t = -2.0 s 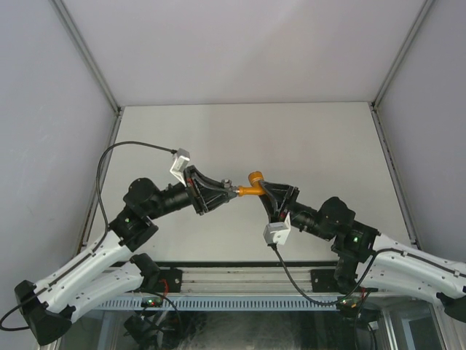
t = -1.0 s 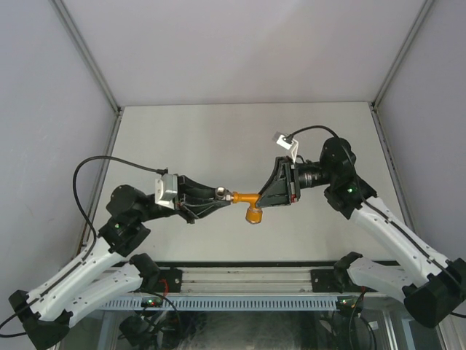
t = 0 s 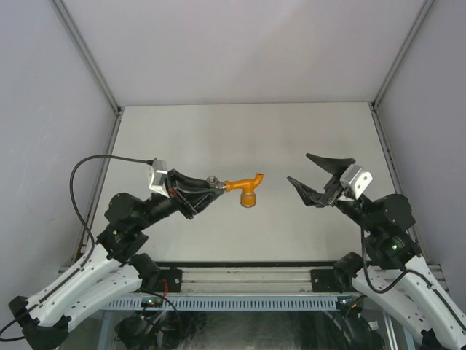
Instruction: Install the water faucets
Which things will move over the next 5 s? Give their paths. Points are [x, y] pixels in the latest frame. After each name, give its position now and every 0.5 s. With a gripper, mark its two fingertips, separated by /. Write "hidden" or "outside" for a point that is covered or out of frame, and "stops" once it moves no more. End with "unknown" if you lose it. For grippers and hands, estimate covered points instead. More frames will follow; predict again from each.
orange faucet: [245, 189] [242, 187] [246, 187] [246, 183] [247, 186] [250, 187] [254, 188] [255, 185] [254, 182] [253, 185] [253, 187]
silver metal tee fitting: [215, 184] [211, 184] [217, 184] [216, 180] [218, 181] [219, 182] [223, 184] [224, 184] [223, 183] [222, 187] [222, 191]
robot's left gripper: [221, 184]/[222, 188] [218, 183]/[220, 185] [222, 182]/[224, 184] [223, 179]/[224, 180] [224, 179]/[226, 180] [226, 181]/[228, 183] [229, 182]/[230, 184] [230, 183]/[231, 185] [229, 181]/[230, 184] [229, 188]/[230, 192] [230, 191]/[231, 196]
robot's right gripper: [288, 176]/[304, 155] [269, 193]/[281, 172] [256, 185]/[262, 170] [252, 183]/[255, 174] [255, 181]/[256, 178] [259, 185]/[260, 180] [256, 197]/[259, 182] [255, 192]/[257, 184] [257, 186]/[257, 180] [255, 187]/[254, 185] [255, 189]/[255, 187]

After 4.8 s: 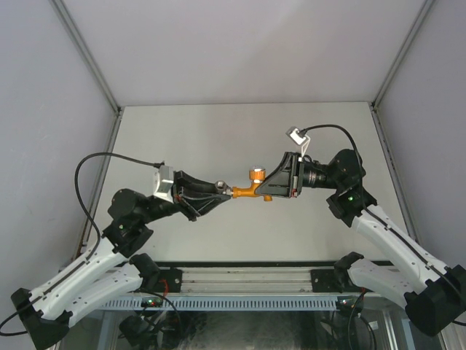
orange faucet: [253, 186] [253, 188] [248, 195] [244, 188] [241, 183] [241, 180] [239, 177] [244, 182] [251, 189] [252, 198] [252, 204]
silver metal tee fitting: [222, 190] [222, 193] [220, 199] [215, 193] [212, 189] [212, 185] [209, 183] [216, 185] [223, 191] [225, 194] [226, 194]
robot's left gripper: [230, 189]/[231, 194] [230, 193]/[231, 198] [225, 197]/[226, 203] [219, 190]/[221, 195] [218, 185]/[220, 189] [219, 183]/[221, 186] [216, 180]/[218, 183] [221, 182]/[223, 184] [229, 189]/[231, 191] [231, 192]/[232, 195] [231, 193]/[232, 199]
robot's right gripper: [255, 188]/[255, 187] [255, 189]/[254, 189] [259, 177]/[261, 175] [277, 168]/[284, 161] [286, 173]/[300, 156] [275, 186]/[288, 166] [272, 189]/[284, 169] [264, 191]/[276, 171] [250, 198]/[256, 175] [248, 197]/[250, 189] [249, 203]/[248, 199]

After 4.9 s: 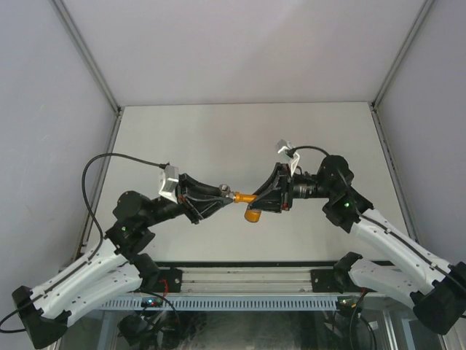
orange faucet: [252, 204] [249, 206] [246, 207] [244, 201] [244, 196] [243, 195] [243, 194] [243, 192] [245, 191] [249, 192] [251, 194]
silver metal tee fitting: [226, 194] [221, 197] [217, 199] [216, 194] [215, 191] [214, 192] [212, 190] [212, 188] [215, 187] [219, 186] [221, 188]
robot's left gripper: [231, 193]/[232, 198] [226, 198]/[227, 204] [222, 198]/[223, 203] [221, 193]/[222, 197] [220, 189]/[222, 191] [219, 189]/[221, 191] [218, 188]/[220, 191] [218, 185]/[219, 187] [220, 184]/[222, 186] [225, 184]/[227, 185] [228, 186]/[229, 188]
robot's right gripper: [248, 202]/[248, 198] [246, 203]/[244, 204] [249, 180]/[250, 181] [283, 174]/[297, 159] [276, 192]/[290, 170] [271, 194]/[282, 173] [268, 190]/[278, 172] [265, 189]/[274, 172] [266, 191]/[274, 173] [255, 195]/[261, 178] [249, 188]/[251, 183]

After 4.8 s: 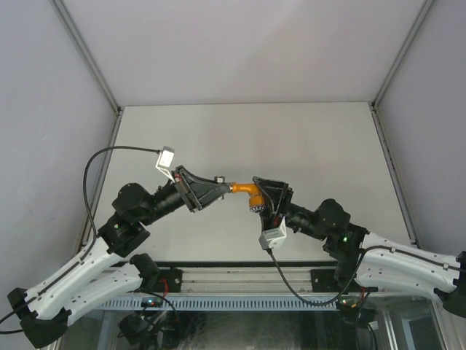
orange faucet: [251, 193] [252, 194] [252, 195] [251, 193] [251, 188] [250, 183] [247, 184] [248, 184] [250, 183] [253, 179] [254, 176]
robot's left gripper: [227, 184]/[228, 186] [229, 187]/[229, 189] [227, 190]/[228, 193] [225, 191]/[226, 196] [225, 188]/[226, 192] [225, 185]/[227, 189] [222, 185]/[224, 188] [222, 184]/[224, 186] [226, 184]/[228, 185] [230, 182]/[231, 183] [231, 180]/[232, 181]
robot's right gripper: [248, 191]/[252, 180] [249, 192]/[251, 185] [247, 200]/[249, 191] [246, 202]/[247, 196] [247, 197]/[247, 193] [252, 188]/[256, 179] [273, 190]/[286, 169] [269, 198]/[276, 178] [256, 186]/[264, 172] [256, 180]/[258, 177] [259, 179]/[261, 173]

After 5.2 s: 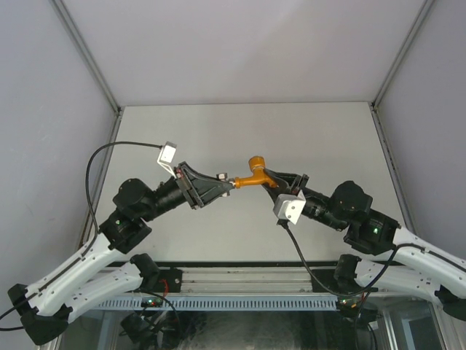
orange faucet: [255, 174] [258, 184] [260, 182] [260, 184] [260, 190] [261, 197] hidden hidden hidden hidden hidden
silver metal tee fitting: [224, 184] [232, 190] [233, 189] [234, 190] [236, 193] [237, 195] hidden hidden hidden hidden hidden
robot's left gripper: [231, 182]/[233, 183] [236, 189]/[238, 190] [238, 187]/[239, 188] [238, 188]/[240, 189] [240, 192]/[241, 192] [237, 193]/[242, 192] [229, 191]/[242, 187] [190, 185]/[206, 178] [182, 187]/[198, 178] [179, 188]/[196, 179] [175, 189]/[192, 179]
robot's right gripper: [259, 181]/[261, 174] [250, 200]/[254, 184] [250, 184]/[253, 177] [250, 187]/[252, 181] [252, 196]/[253, 189] [250, 206]/[252, 200] [255, 212]/[258, 207] [263, 210]/[266, 206] [259, 211]/[262, 207] [255, 216]/[261, 207] [246, 200]/[262, 186]

